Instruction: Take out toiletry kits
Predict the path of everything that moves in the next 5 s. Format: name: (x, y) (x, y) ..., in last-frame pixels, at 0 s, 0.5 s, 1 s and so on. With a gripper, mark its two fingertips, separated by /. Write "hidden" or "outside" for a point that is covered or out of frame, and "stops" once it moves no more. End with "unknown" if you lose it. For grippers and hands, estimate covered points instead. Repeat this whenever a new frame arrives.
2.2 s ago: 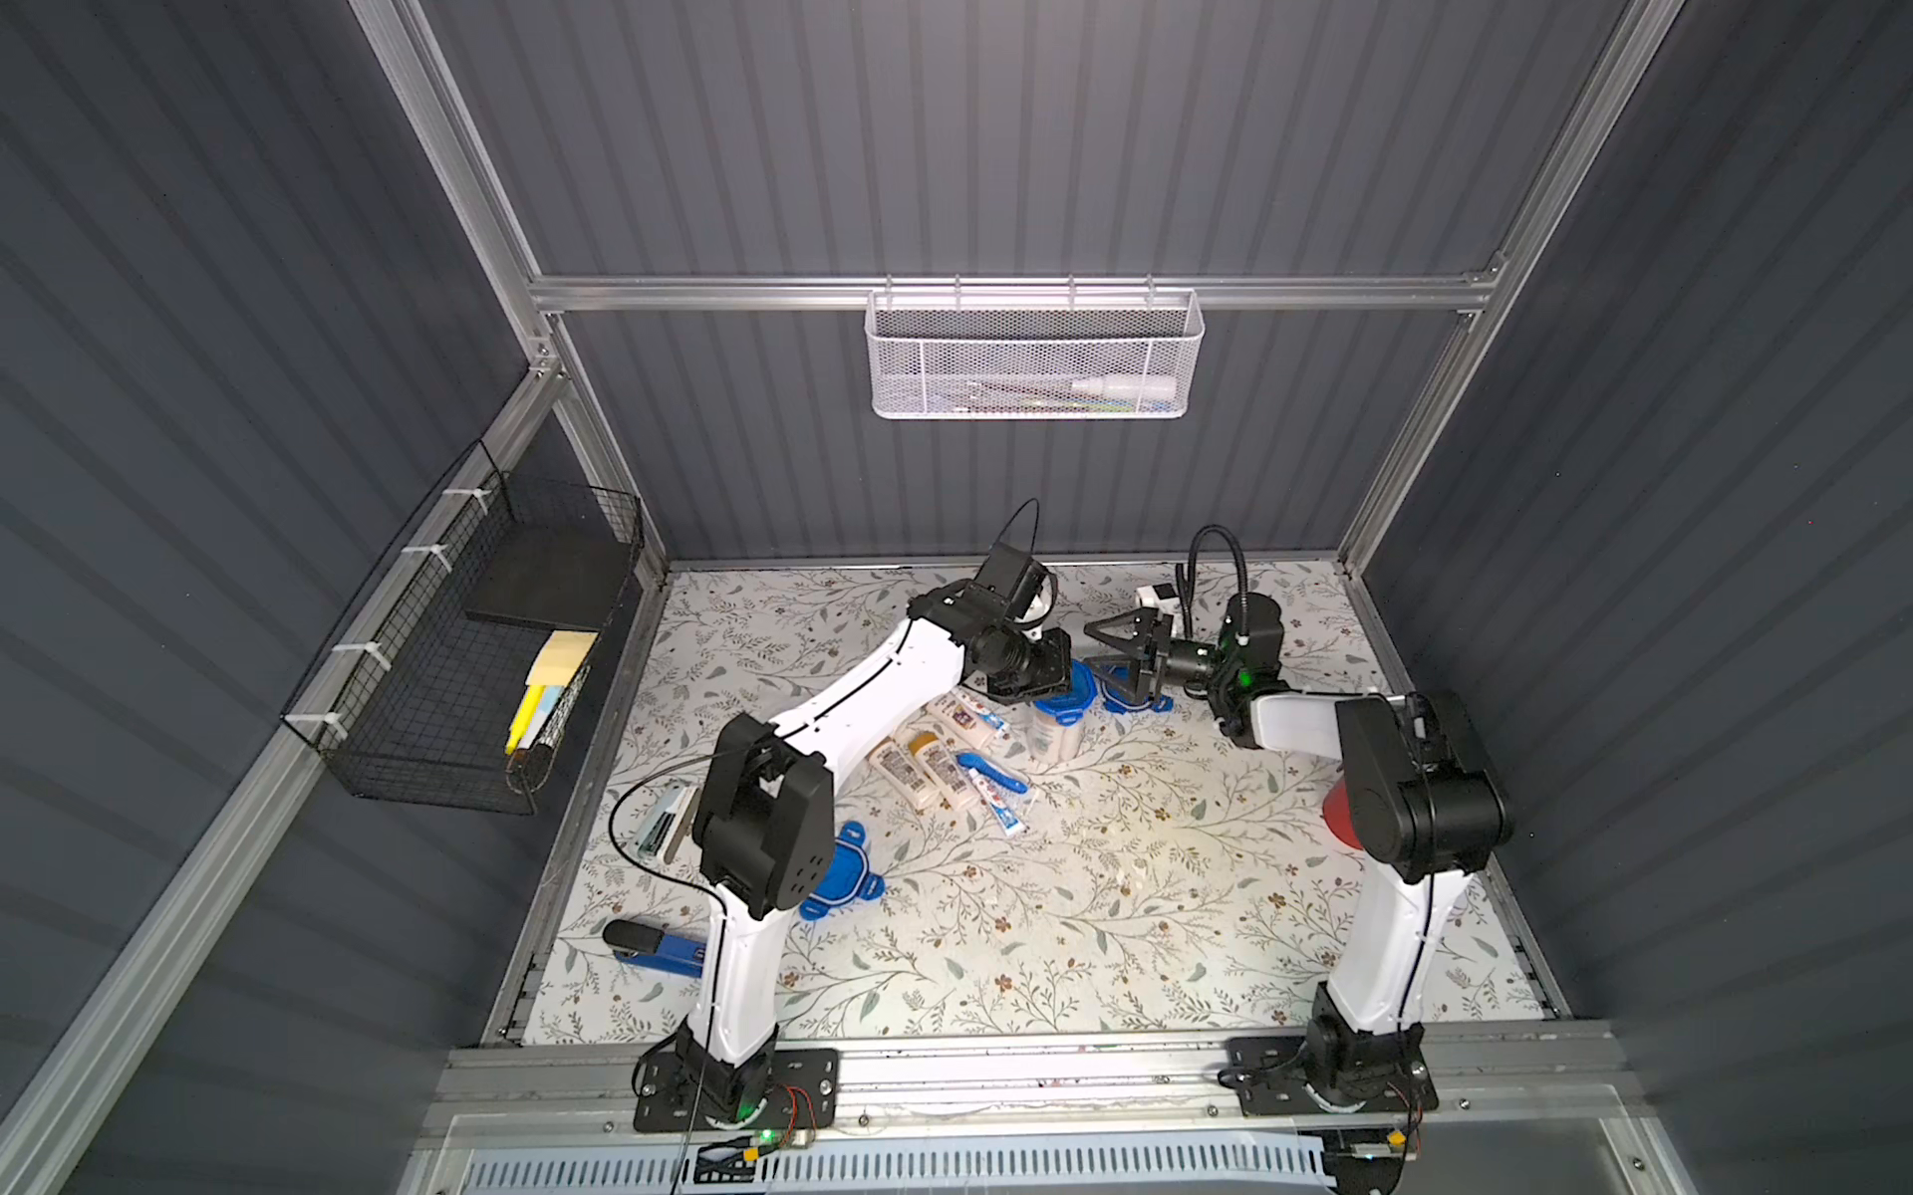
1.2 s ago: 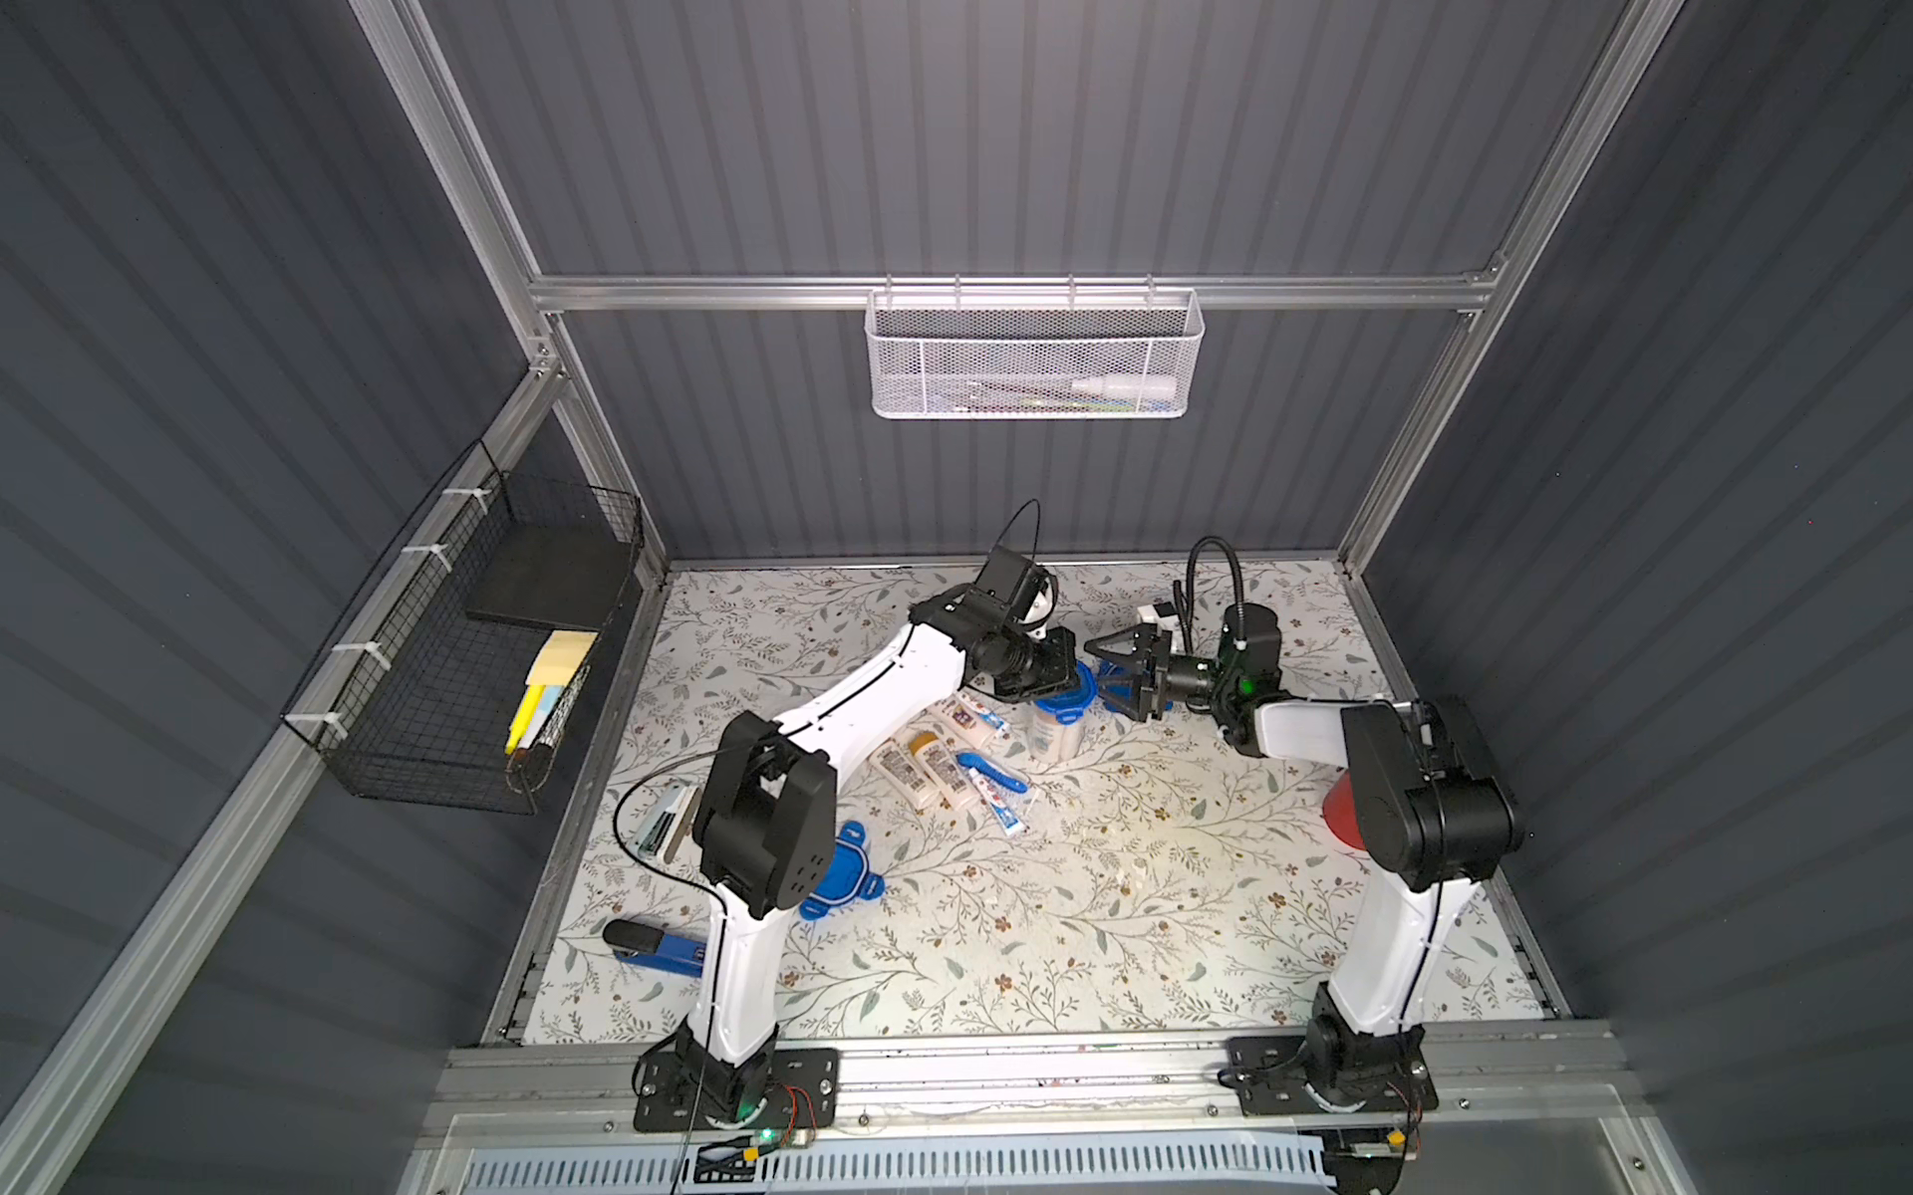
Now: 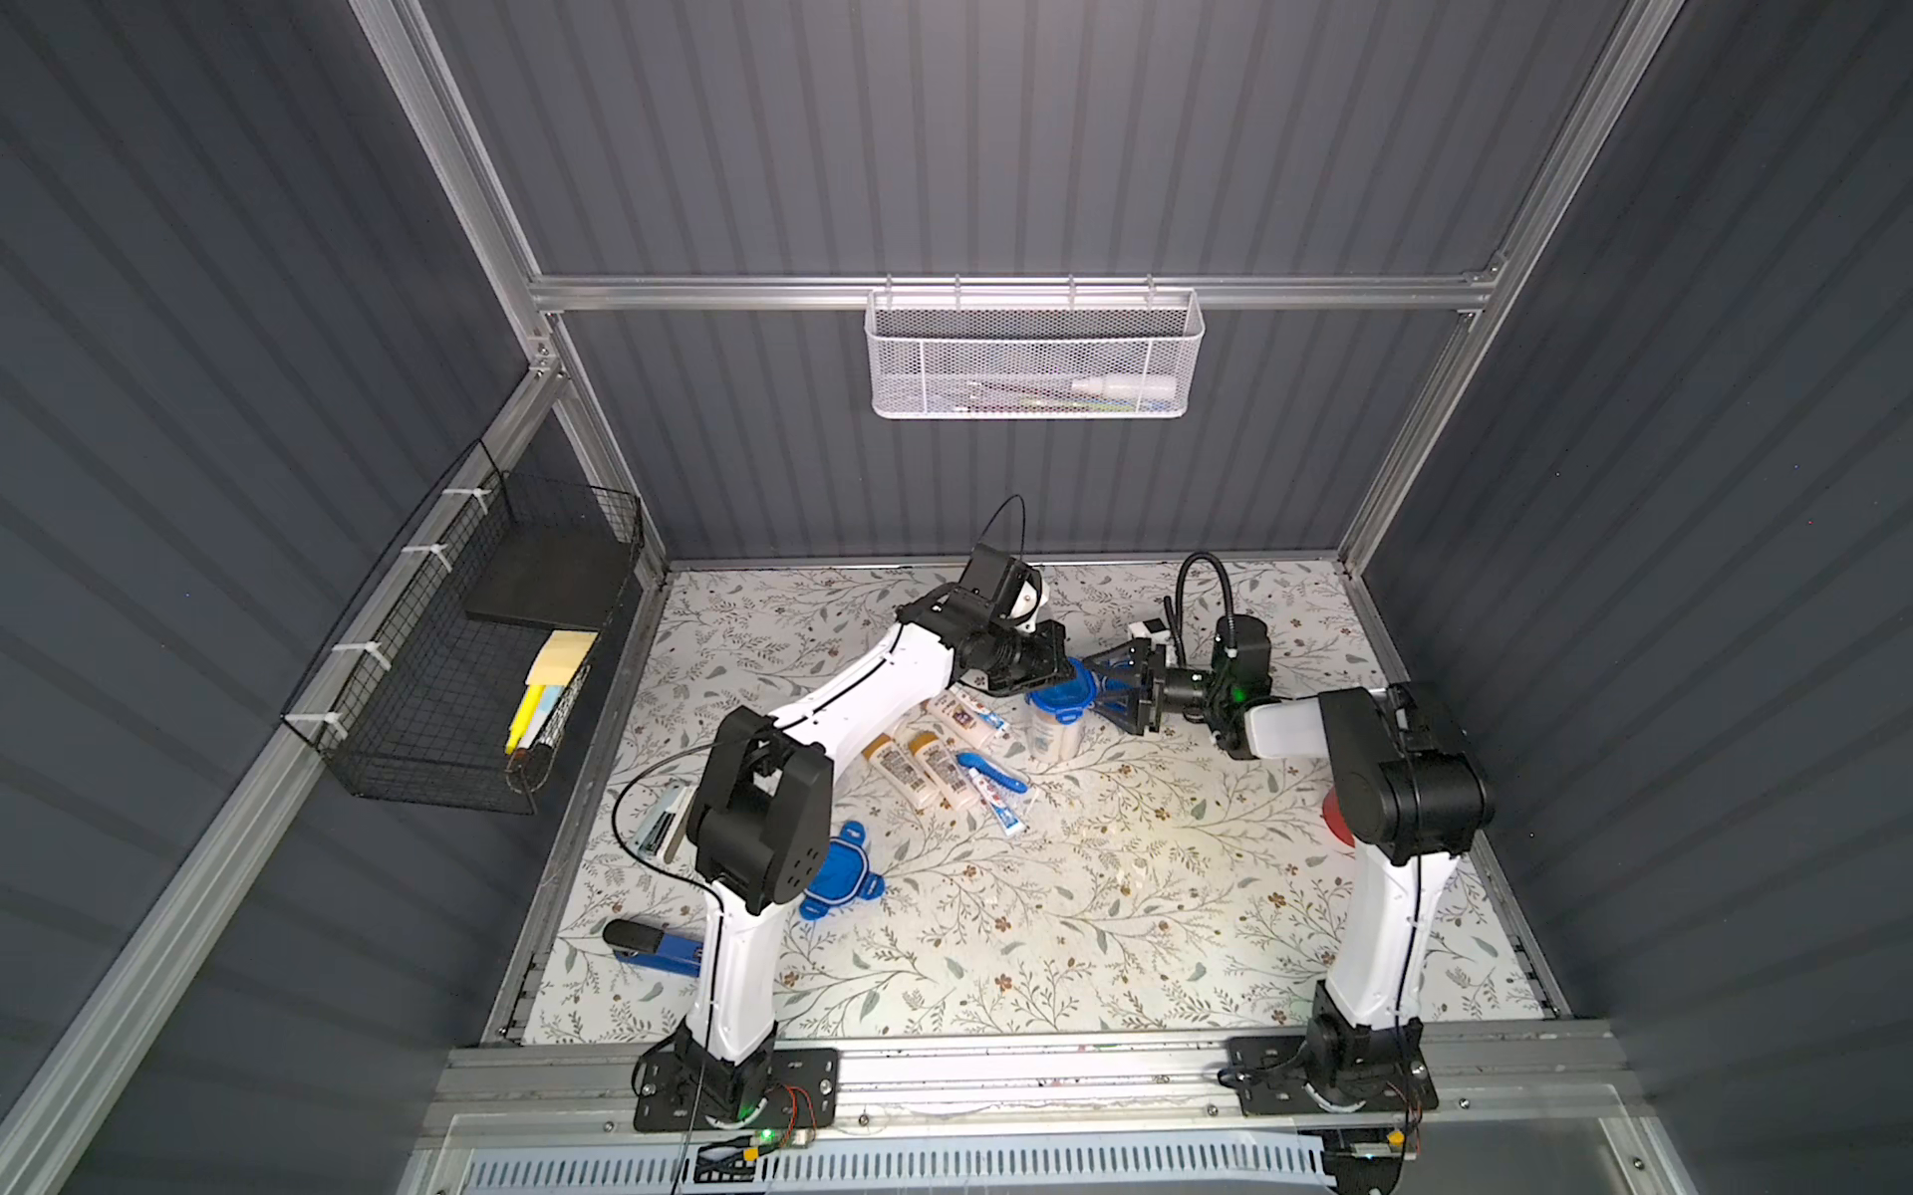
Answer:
robot's left gripper: (1068, 676)/(1068, 676) (1068, 677)/(1068, 677) (1068, 678)/(1068, 678) (1063, 686)/(1063, 686) (1065, 691)/(1066, 691) (1067, 694)/(1067, 694) (1067, 693)/(1067, 693) (1070, 695)/(1071, 695) (1055, 690)/(1056, 690) (1057, 669)/(1058, 669) (1012, 613)/(1013, 613)
robot's right gripper: (1082, 665)/(1082, 702) (1090, 639)/(1081, 675) (1087, 669)/(1088, 703) (1073, 678)/(1072, 713) (1082, 653)/(1075, 688) (1078, 666)/(1075, 699) (1070, 680)/(1070, 714) (1079, 675)/(1078, 712) (1095, 655)/(1090, 688) (1096, 662)/(1098, 664) (1099, 752)/(1102, 752)

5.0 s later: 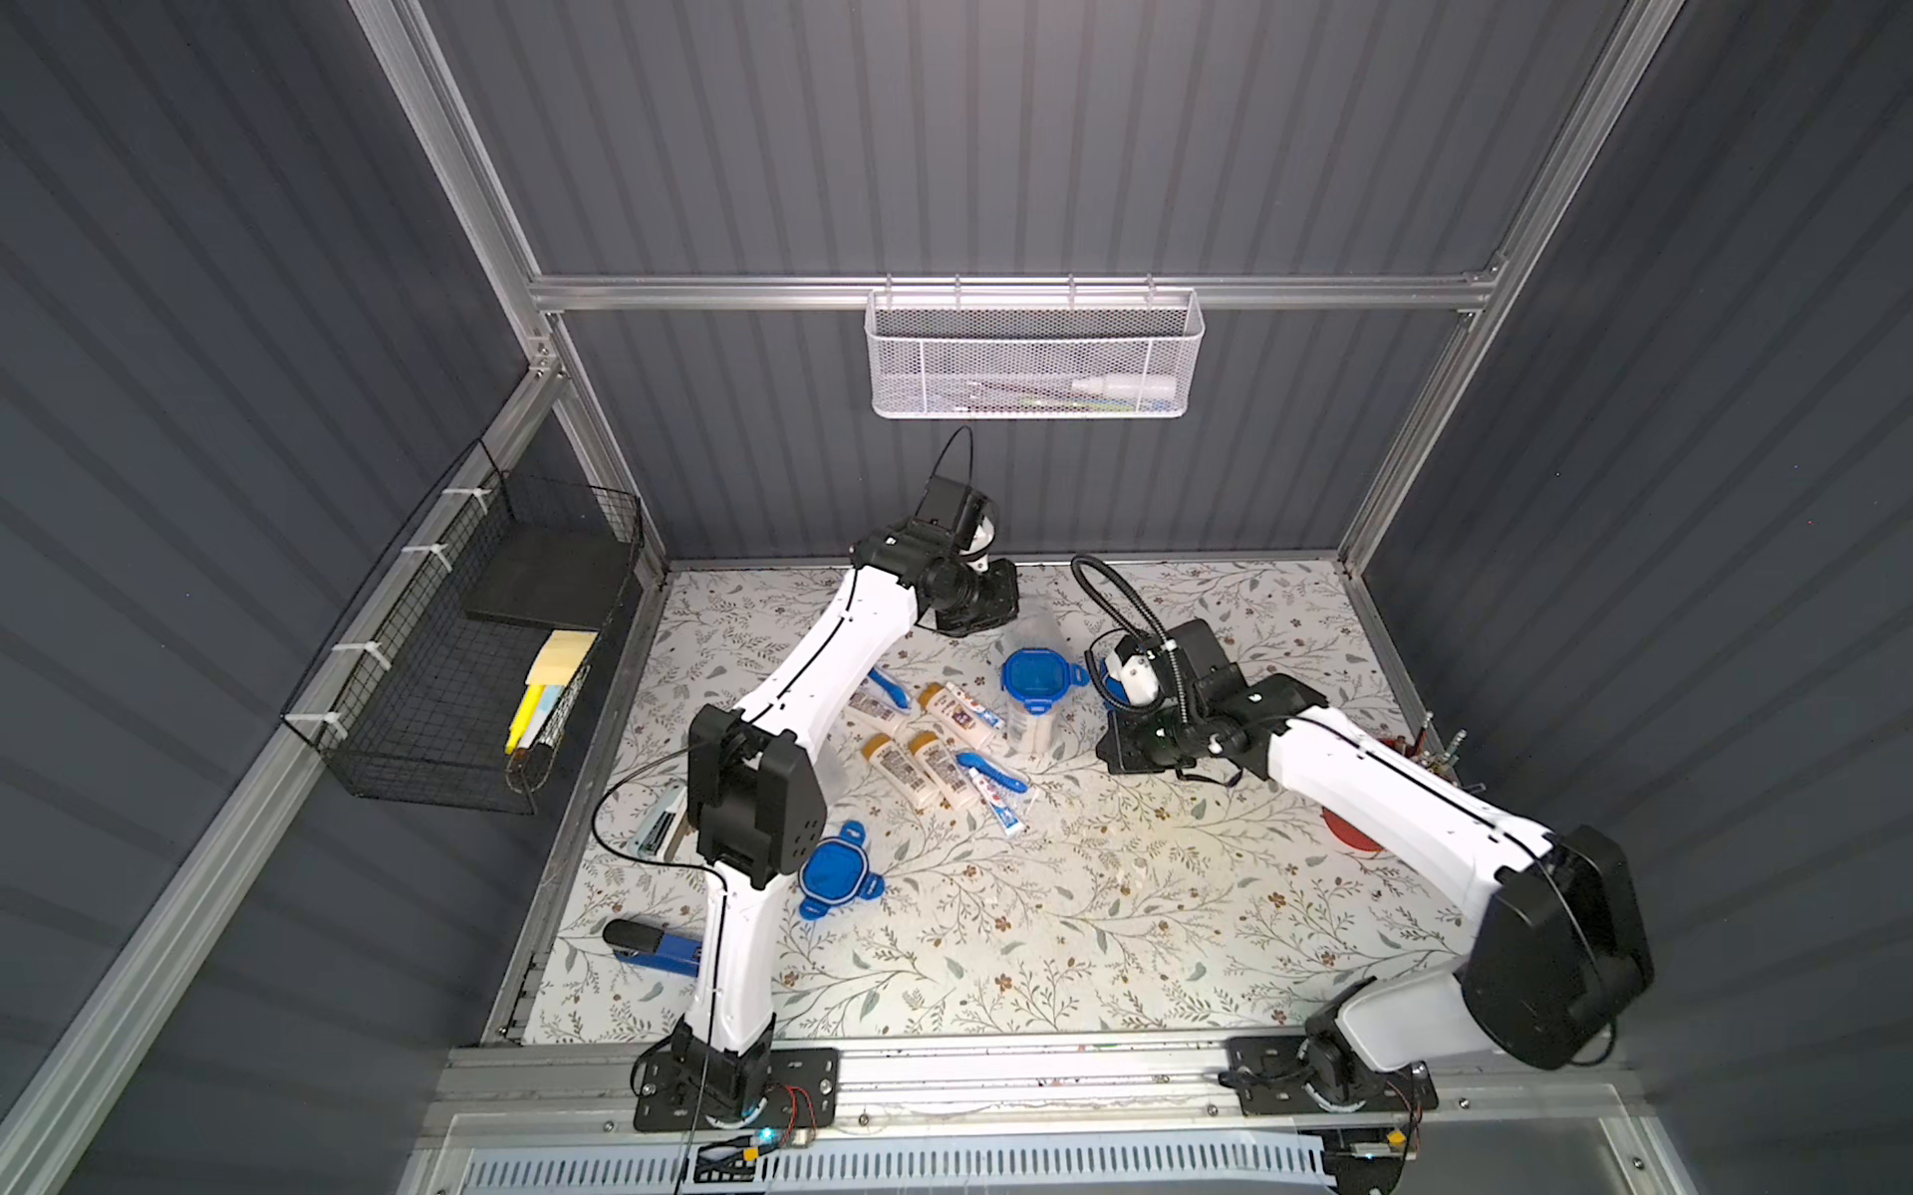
robot's left gripper: (1012, 613)/(1013, 613) (987, 640)/(987, 639) (991, 680)/(991, 680) (1037, 618)/(1038, 618) (1036, 651)/(1036, 651) (1044, 654)/(1044, 653) stops
robot's right gripper: (1099, 752)/(1102, 752) (1079, 695)/(1081, 695) (1060, 650)/(1062, 649) (1093, 665)/(1111, 670) (1051, 664)/(1068, 684) (1051, 649)/(1059, 672) (1057, 644)/(1060, 667) (1065, 639)/(1064, 663) (1053, 659)/(1057, 685) (1061, 650)/(1060, 677) (1089, 616)/(1085, 636)

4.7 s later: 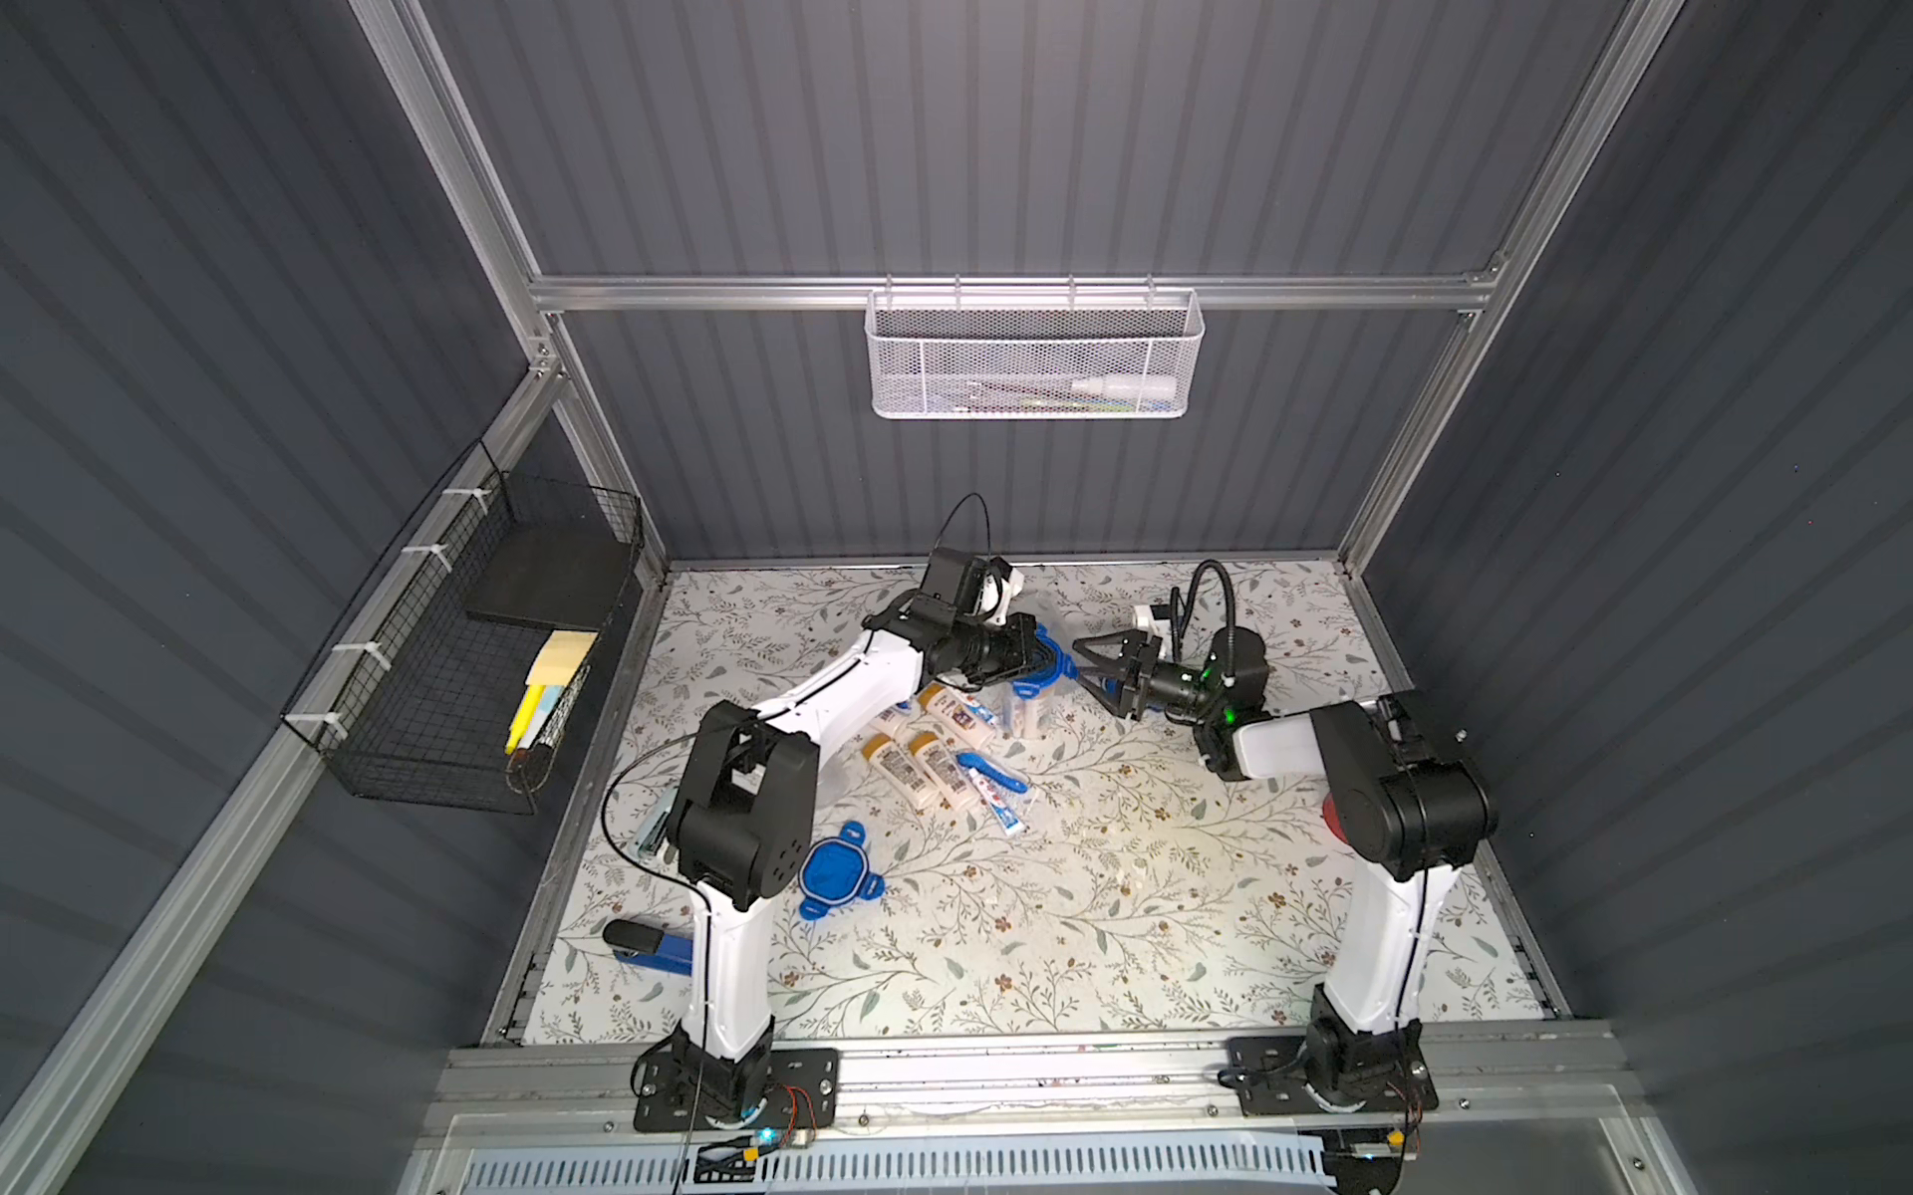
robot's left gripper: (1047, 666)/(1047, 666) (1047, 650)/(1048, 650) (1013, 577)/(1013, 577) (1001, 635)/(1002, 635) (1011, 677)/(1012, 677) (1020, 636)/(1020, 636) (1055, 639)/(1055, 639) stops
robot's right gripper: (1073, 645)/(1070, 672) (1075, 632)/(1077, 635) (1081, 729)/(1084, 729) (1070, 680)/(1072, 680) (1066, 638)/(1068, 638) (1086, 655)/(1099, 657) (1052, 653)/(1068, 671) (1051, 650)/(1061, 671) (1062, 638)/(1065, 660) (1078, 608)/(1074, 627) (1064, 652)/(1072, 679)

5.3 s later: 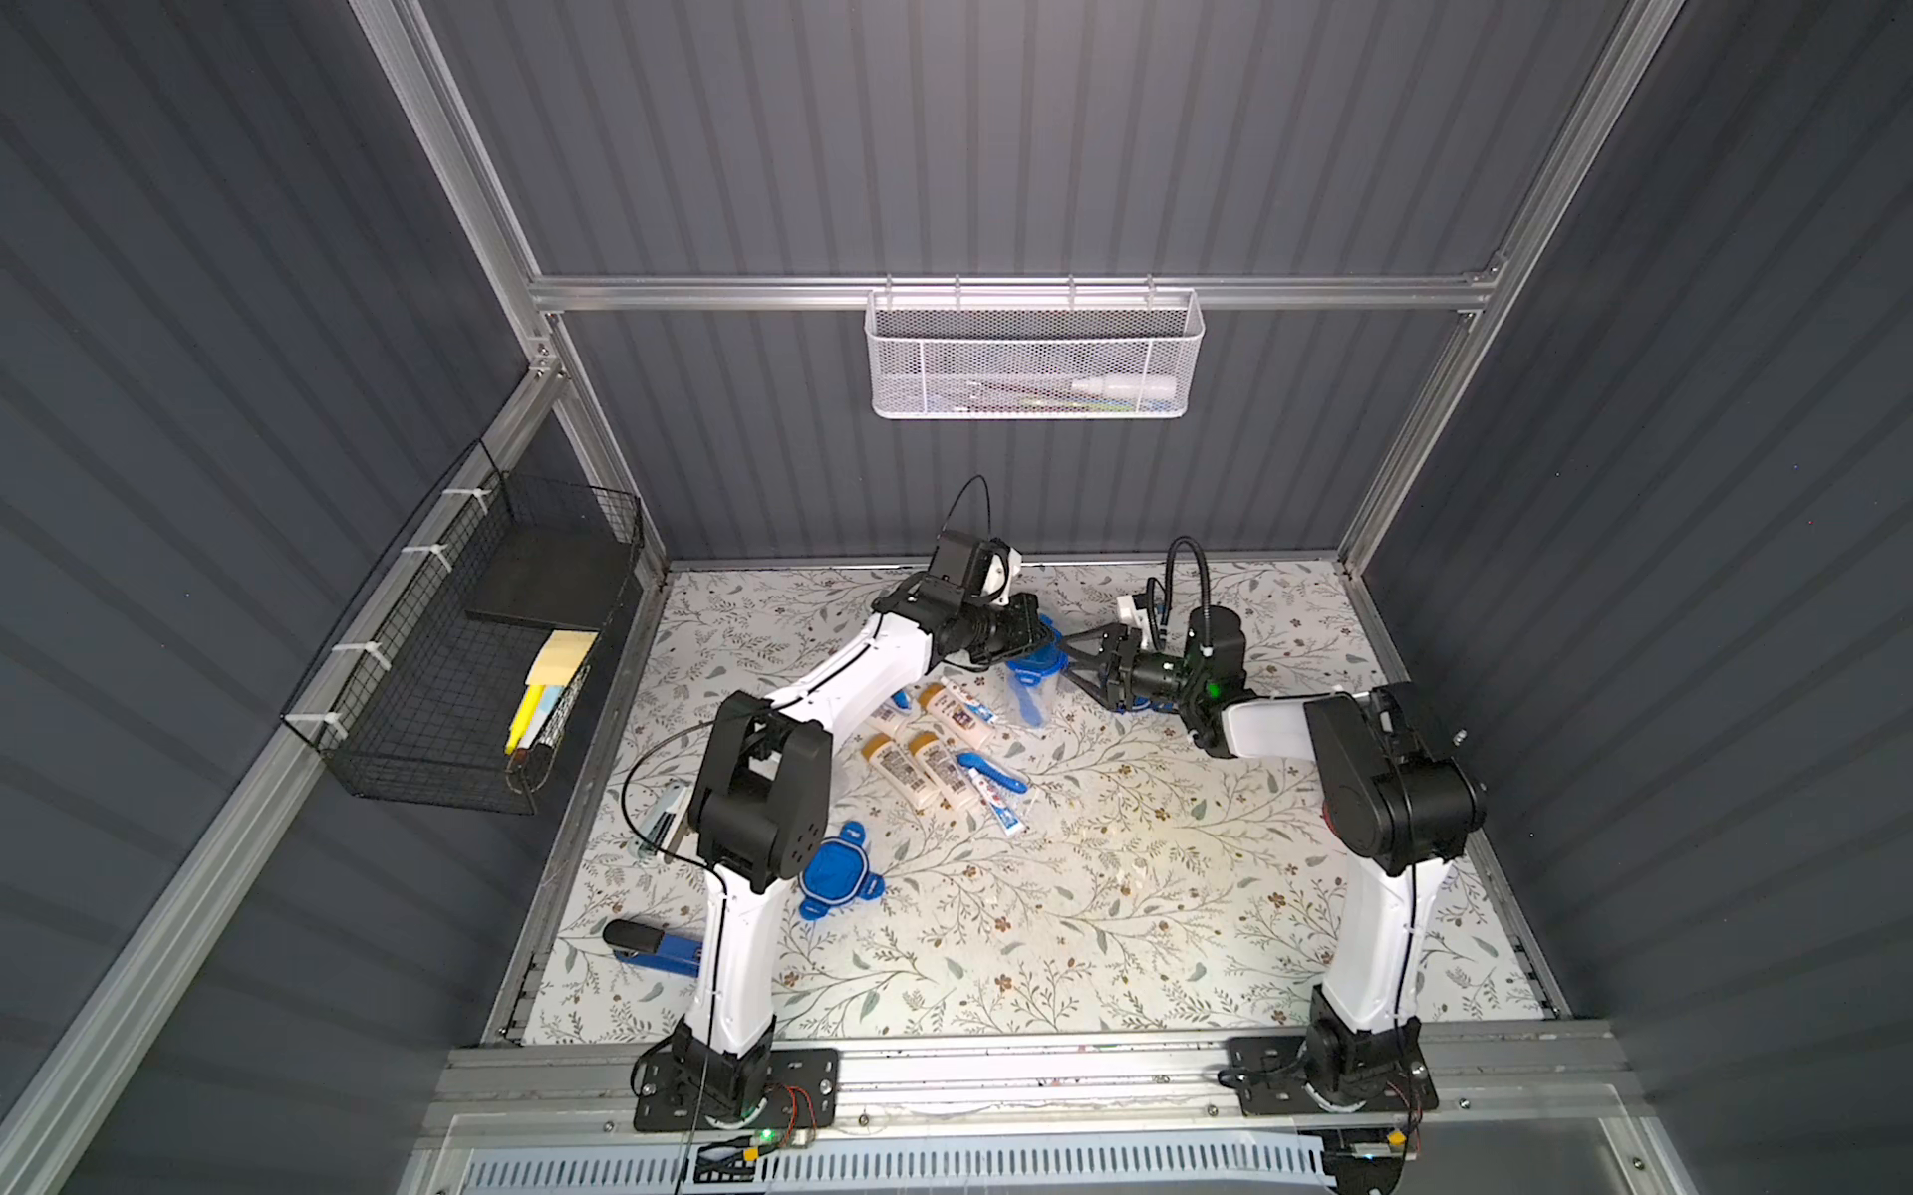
blue clip lid: (1034, 651) (1034, 651) (1034, 651) (1028, 651) (1031, 654) (1029, 654) (1028, 655) (1026, 656) (1021, 657) (1015, 661) (1043, 725)
blue folding toothbrush: (1028, 702) (1026, 702) (1019, 702) (1013, 705) (1010, 705) (1010, 705) (1010, 705) (1008, 707) (1005, 708) hidden (1016, 654)
robot's left gripper: (1046, 639)/(1046, 639) (1046, 639)/(1046, 639) (1047, 641)/(1048, 641) (1047, 613)/(1047, 613) (1037, 660)/(1037, 660) (1035, 656)/(1035, 656) (1035, 653)/(1035, 653) (1036, 652)/(1036, 652) (1022, 650)/(1046, 640) (973, 614)/(1009, 598) (949, 624)/(985, 606)
robot's right gripper: (1056, 644)/(1060, 670) (1063, 637)/(1061, 663) (1084, 616)/(1077, 639) (1081, 597)/(1094, 615) (1031, 642)/(1049, 663) (1023, 613)/(1033, 635) (1029, 595)/(1032, 613) (1034, 613)/(1038, 620) (1037, 616)/(1038, 618) (1039, 591)/(1040, 592) (1044, 683)/(1045, 684)

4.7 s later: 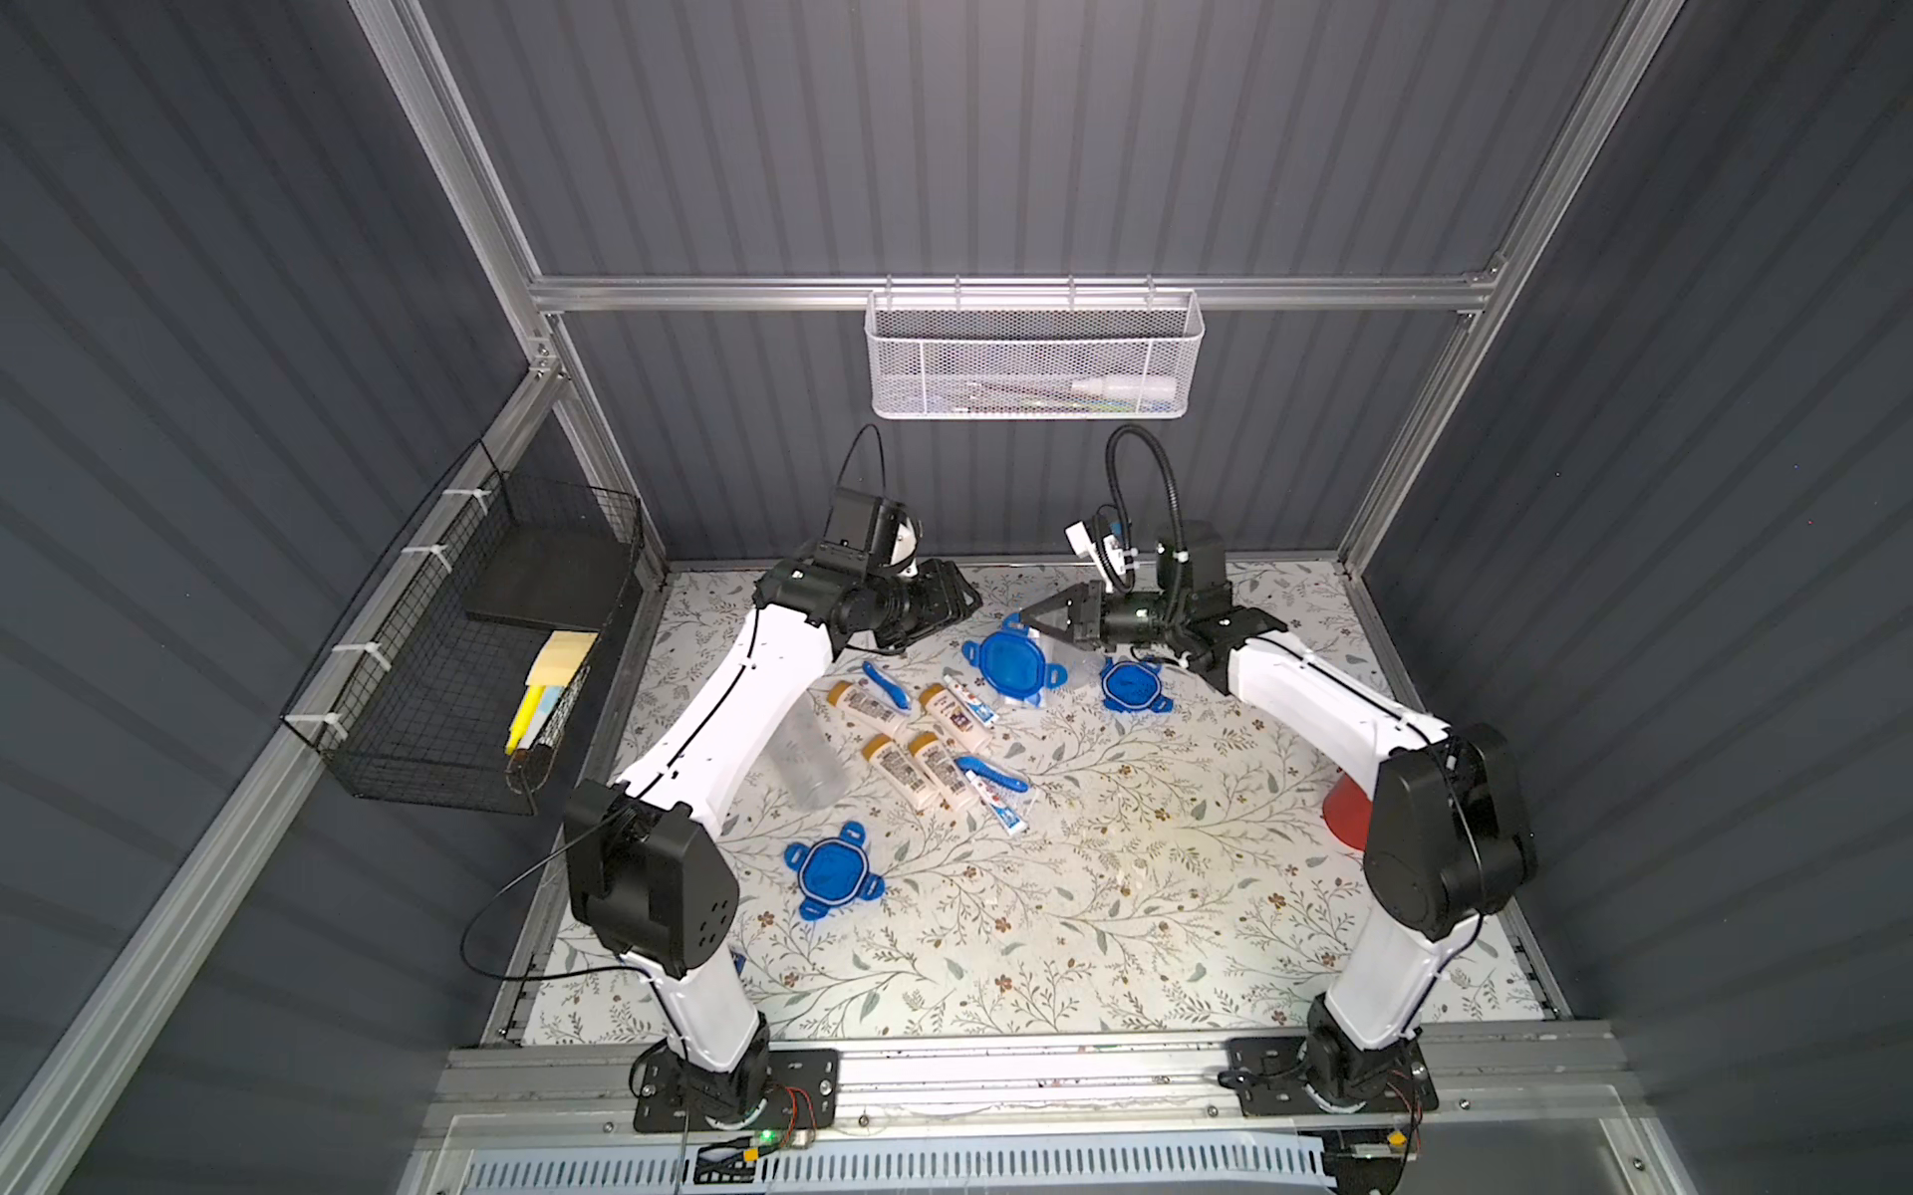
blue clip lid: (1013, 663) (1095, 718) (1209, 694) (1205, 732) (1205, 732) (1205, 732) (1205, 732) (1205, 732) (1205, 732) hidden (1205, 732)
clear plastic container: (1010, 675) (1013, 660) (1013, 660) (1013, 660) (1013, 660) (1017, 666) (1032, 694) (1054, 755) (1075, 807) (1124, 805) (1114, 782)
blue folding toothbrush: hidden (1016, 654) (1016, 654) (1016, 654) hidden hidden hidden hidden (970, 730) (993, 728) (998, 729)
small gold-capped bottle: hidden (1001, 657) (1001, 657) (1001, 657) hidden hidden hidden hidden (1022, 762) (1046, 771) (1052, 774)
robot's left gripper: (946, 618)/(983, 600) (957, 640)/(993, 622) (955, 646)/(999, 626) (944, 640)/(996, 617) (893, 678)/(947, 650) (871, 684)/(928, 653) (864, 701)/(921, 668) (868, 708)/(924, 675) (873, 707)/(928, 673) (860, 707)/(918, 672) (815, 695)/(880, 662)
robot's right gripper: (1022, 617)/(1023, 618) (1111, 661)/(1114, 662) (1191, 651)/(1195, 651) (1132, 683)/(1195, 676) (985, 677)/(1050, 665) (1000, 676)/(1045, 667) (1015, 707)/(1059, 697) (1021, 793)/(1066, 773) (1033, 826)/(1079, 803) (1127, 843)/(1179, 828) (1089, 787)/(1149, 776)

